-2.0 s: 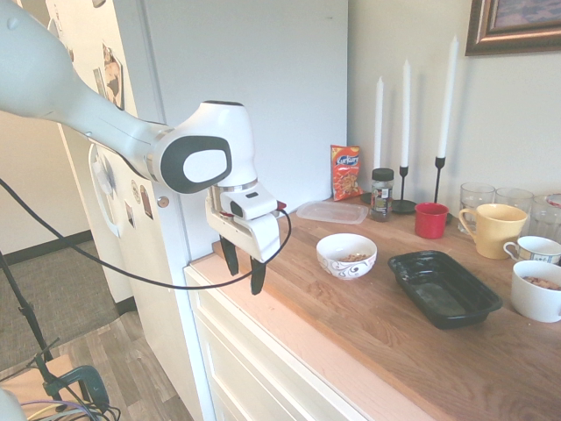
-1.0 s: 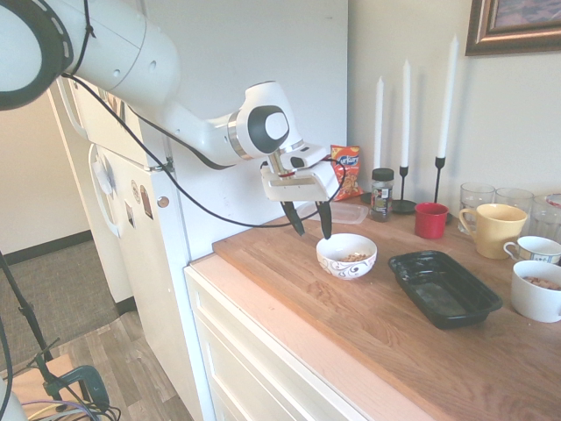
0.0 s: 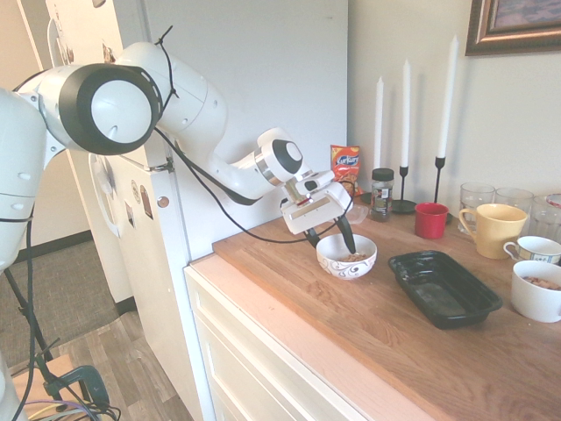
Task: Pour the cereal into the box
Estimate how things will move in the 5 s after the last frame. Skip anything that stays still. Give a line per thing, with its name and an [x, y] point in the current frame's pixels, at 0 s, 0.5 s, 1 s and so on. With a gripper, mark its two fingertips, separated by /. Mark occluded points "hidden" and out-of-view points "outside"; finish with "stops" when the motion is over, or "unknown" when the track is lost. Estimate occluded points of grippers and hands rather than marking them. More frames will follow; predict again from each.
white patterned bowl: [346, 256] [348, 257] [352, 254] [352, 242] [355, 229] [370, 213] [399, 211] [413, 220] [420, 226] [423, 225] [426, 234]
cereal pieces: [352, 261] [353, 262] [356, 259] [357, 246] [360, 232] [375, 219] [401, 219] [414, 230] [422, 238] [428, 250] [435, 278]
robot gripper: [323, 255]/[353, 253] [328, 257]/[348, 255] [333, 255]/[344, 254] [331, 243]/[340, 243] [331, 230]/[339, 231] [344, 210]/[351, 213] [370, 201]/[376, 206] [388, 204]/[394, 208] [397, 200]/[402, 205] [403, 198]/[408, 202] [410, 203]/[416, 208]

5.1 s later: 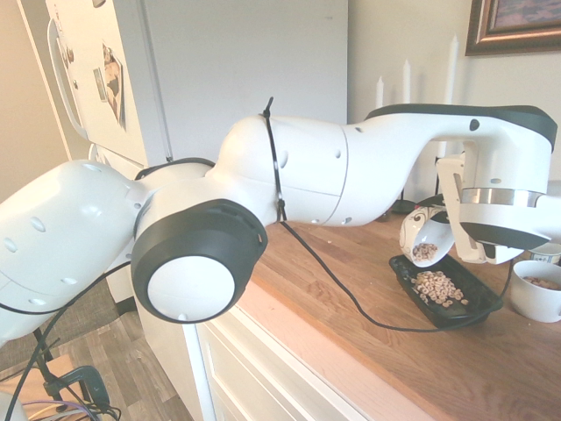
white patterned bowl: [427, 236] [433, 237] [436, 238] [425, 220] [414, 205] [419, 218] [425, 228] [408, 200] [378, 219] [353, 236] [326, 241]
robot gripper: [412, 204]/[417, 209] [420, 205]/[425, 211] [424, 206]/[429, 211] [409, 190]/[415, 198] [395, 177]/[401, 186] [405, 187]/[410, 194] [413, 196]/[418, 201] [387, 176]/[393, 182] [353, 206]/[359, 212] [327, 233]/[336, 237] [303, 239]/[311, 243]

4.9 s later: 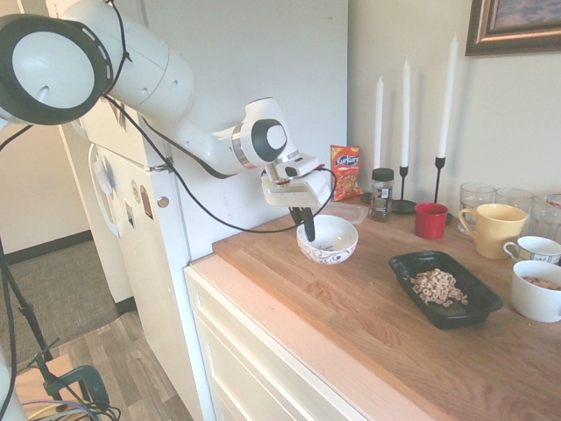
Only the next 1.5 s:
white patterned bowl: [327, 239] [323, 247] [319, 254] [316, 255]
robot gripper: [303, 238]/[311, 241] [300, 246]/[308, 249] [296, 254]/[306, 256] [290, 246]/[300, 249]

